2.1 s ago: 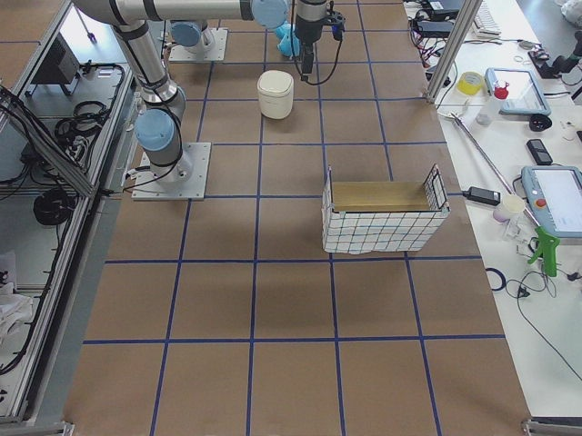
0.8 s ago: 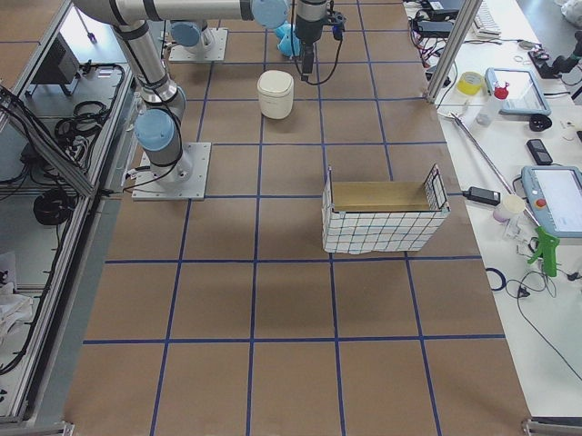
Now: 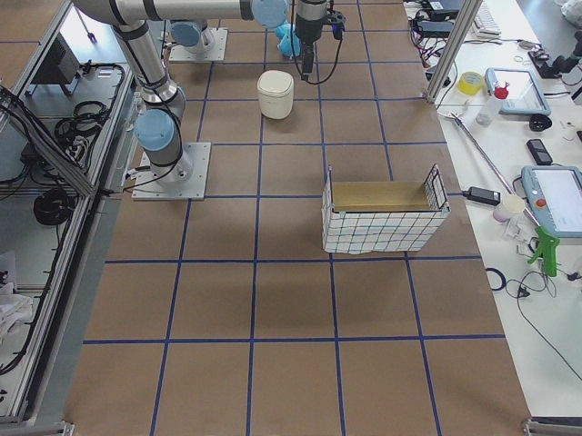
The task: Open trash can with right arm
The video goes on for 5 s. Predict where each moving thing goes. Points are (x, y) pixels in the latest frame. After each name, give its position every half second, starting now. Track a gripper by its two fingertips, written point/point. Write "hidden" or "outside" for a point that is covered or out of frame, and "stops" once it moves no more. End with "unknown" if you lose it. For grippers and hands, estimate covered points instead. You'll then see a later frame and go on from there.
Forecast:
robot's right gripper: (303, 61)/(305, 80) (303, 58)/(302, 76) (294, 45)/(291, 60) (279, 57)/(278, 59) (277, 74)/(277, 74) (278, 81)/(278, 82) (274, 88)/(274, 88) (273, 87)/(273, 87) (274, 73)/(274, 73) (283, 60)/(283, 60) (296, 66)/(296, 66)

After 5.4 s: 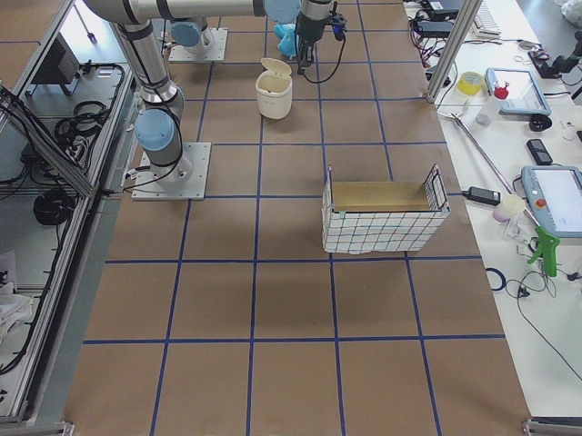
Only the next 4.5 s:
robot's right gripper: (300, 74)/(300, 74) (302, 76)/(302, 76) (303, 64)/(306, 78) (304, 60)/(307, 78) (309, 60)/(313, 79) (314, 62)/(317, 81) (314, 62)/(317, 81) (314, 61)/(317, 80) (314, 59)/(315, 78) (315, 55)/(317, 73)

